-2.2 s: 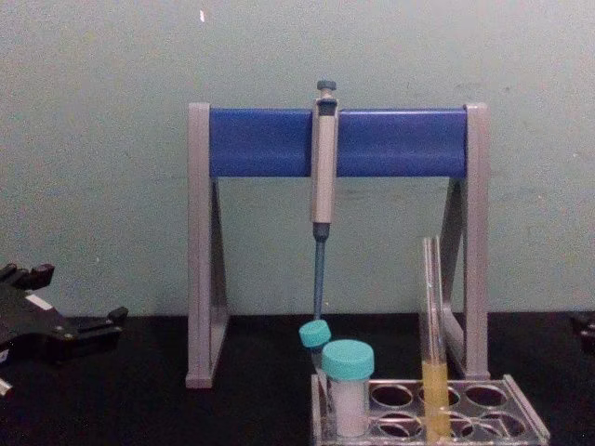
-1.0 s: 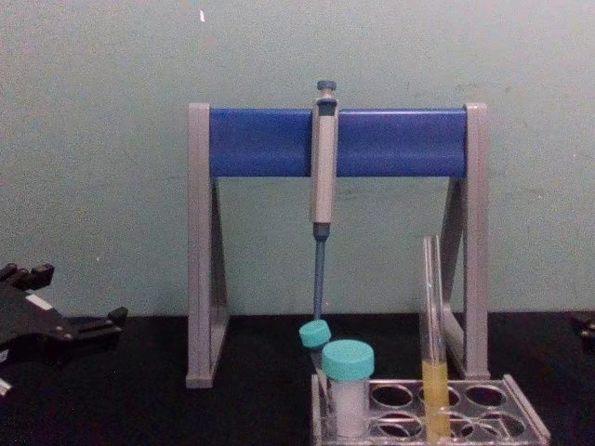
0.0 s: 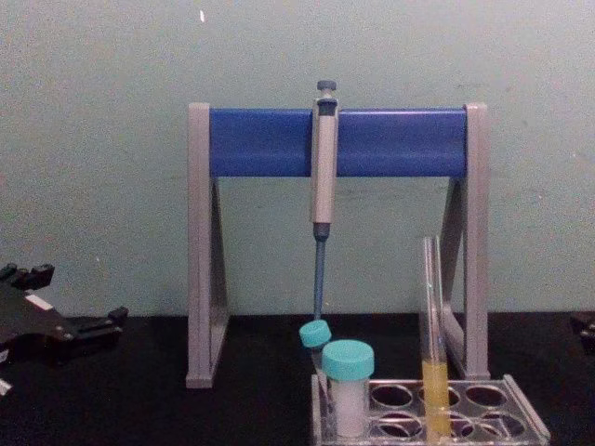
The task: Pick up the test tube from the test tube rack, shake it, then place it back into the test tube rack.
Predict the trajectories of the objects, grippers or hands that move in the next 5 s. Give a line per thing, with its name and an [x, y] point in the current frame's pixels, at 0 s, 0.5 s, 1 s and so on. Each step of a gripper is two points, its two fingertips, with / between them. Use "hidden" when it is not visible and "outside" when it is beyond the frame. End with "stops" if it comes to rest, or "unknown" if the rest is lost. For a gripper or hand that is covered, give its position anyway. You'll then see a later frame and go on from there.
glass test tube with yellow liquid: [434, 342] [434, 342] [434, 342] [434, 342] [434, 342] [434, 342] [434, 342] [436, 341] [437, 337] [444, 314] [458, 254]
robot's right gripper: [578, 319]/outside [570, 332]/outside [502, 355]/[570, 326] [422, 335]/[484, 306] [388, 336]/[447, 308] [387, 335]/[447, 307] [398, 329]/[435, 311] [412, 323]/[427, 316] [412, 323]/[427, 316] [420, 307]/[435, 300] [438, 218]/[453, 211]

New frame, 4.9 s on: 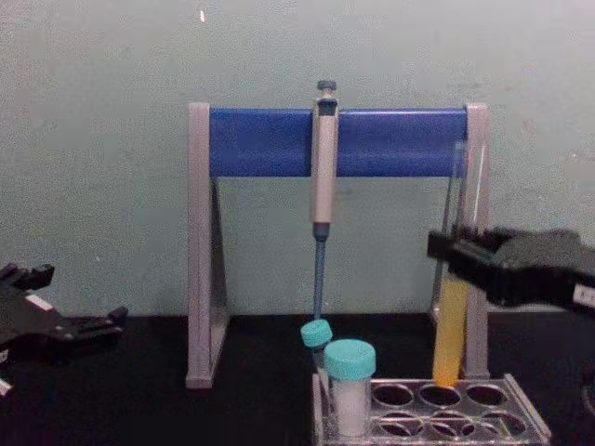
glass test tube with yellow liquid: [458, 264] [458, 215] [489, 213] [507, 252] [454, 237] [457, 232] [497, 232] [482, 248] [455, 253] [464, 230] [481, 228]
robot's right gripper: [436, 238]/[451, 231] [438, 191]/[454, 185] [471, 190]/[487, 184] [482, 226]/[498, 219] [414, 227]/[430, 220] [436, 197]/[453, 192] [477, 198]/[494, 193] [476, 233]/[493, 226] [408, 221]/[425, 214] [445, 200]/[461, 195] [451, 199]/[468, 194]

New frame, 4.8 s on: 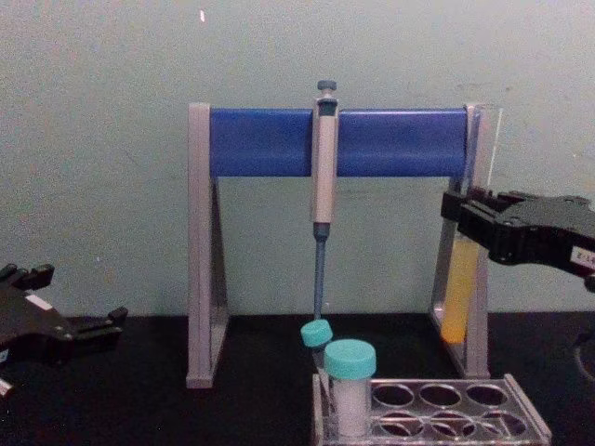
glass test tube with yellow liquid: [469, 225] [495, 232] [518, 243] [464, 259] [451, 236] [466, 222] [475, 216] [472, 217] [469, 224] [464, 245] [460, 269]
robot's right gripper: [450, 201]/[467, 196] [458, 197]/[474, 191] [498, 216]/[515, 209] [438, 239]/[456, 232] [420, 207]/[437, 201] [457, 194]/[474, 189] [457, 191]/[473, 186] [453, 193]/[469, 188] [449, 197]/[466, 192] [442, 223]/[459, 218] [440, 242]/[457, 237]

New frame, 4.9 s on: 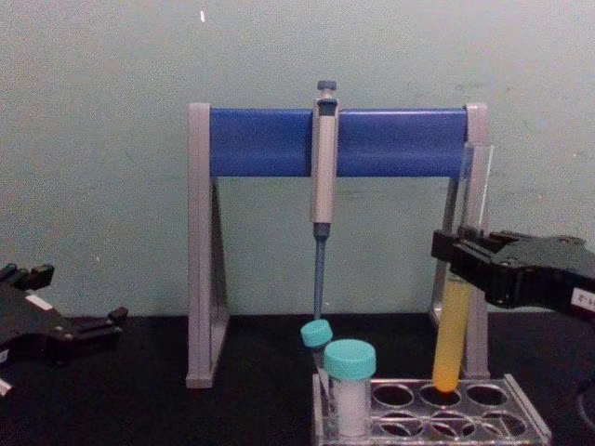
glass test tube with yellow liquid: [460, 268] [456, 281] [453, 308] [451, 332] [450, 342] [443, 343] [432, 342] stops
robot's right gripper: [441, 240]/[457, 235] [436, 253]/[453, 248] [432, 282]/[449, 276] [430, 310]/[446, 304] [429, 325]/[445, 319] [430, 328]/[446, 322] [416, 334]/[455, 319] [403, 339]/[469, 314] [423, 335]/[489, 309] [545, 323]/outside [572, 397]/outside

